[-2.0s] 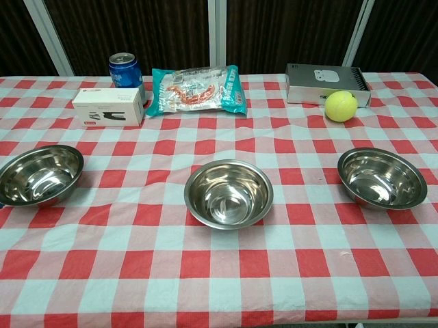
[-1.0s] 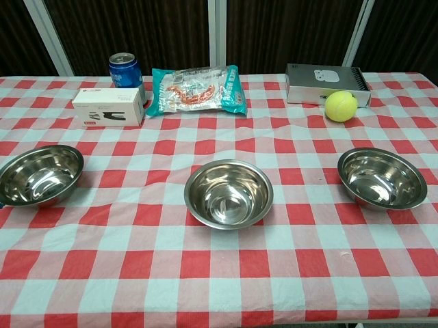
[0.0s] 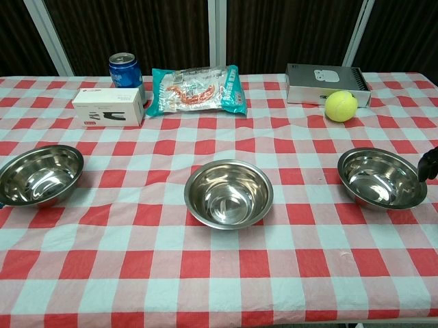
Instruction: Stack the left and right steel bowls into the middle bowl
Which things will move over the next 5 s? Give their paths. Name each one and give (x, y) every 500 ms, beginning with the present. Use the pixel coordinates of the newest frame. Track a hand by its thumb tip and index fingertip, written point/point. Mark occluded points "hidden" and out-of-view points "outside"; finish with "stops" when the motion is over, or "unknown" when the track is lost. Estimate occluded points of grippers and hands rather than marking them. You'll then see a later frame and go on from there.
steel bowl: (382, 179) (382, 179) (382, 179) (383, 179) (384, 171) (387, 169) (382, 167) (382, 162) (365, 148) (305, 136) (251, 164)
right robot hand: (437, 215)/(422, 180) (425, 214)/(398, 184) (411, 213)/(385, 187) (402, 213)/(381, 193) (392, 202)/(383, 191) (395, 197)/(388, 187) (395, 190)/(386, 178) (393, 180)/(384, 168) (375, 170)/(364, 154) (318, 164)/(302, 143) (272, 187)/(252, 170)

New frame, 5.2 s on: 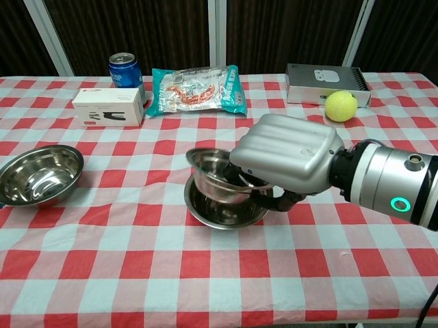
steel bowl: (229, 176) (230, 194) stops
steel bowl: (39, 176) (39, 176) (39, 176) (39, 176) (39, 176) (39, 176) (39, 176) (33, 174) (32, 165) (64, 151) (119, 144)
left robot hand: outside outside outside outside outside (0, 210)/(29, 173) (2, 220)/(34, 192) (10, 207)/(22, 194) (19, 197)/(28, 177) (52, 189)/(64, 158) (103, 186)/(119, 153)
right robot hand: (253, 195)/(233, 181) (294, 177)/(239, 137) (426, 107)/(378, 51) outside outside outside outside outside outside outside outside

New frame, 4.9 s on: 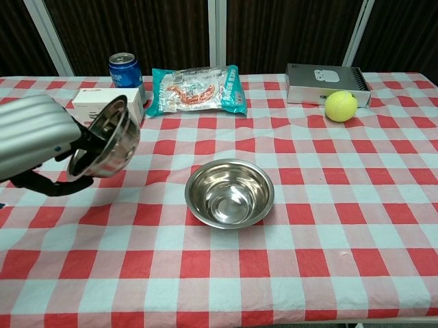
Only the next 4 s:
steel bowl: (105, 139) (160, 156) (185, 162) (199, 164) (213, 175) (222, 188) (227, 194) stops
left robot hand: (90, 180)/(104, 147) (142, 198)/(164, 167) (167, 203)/(191, 175) (180, 205)/(206, 177) (184, 210)/(208, 189) (153, 186)/(185, 159) (123, 158)/(164, 121) outside outside

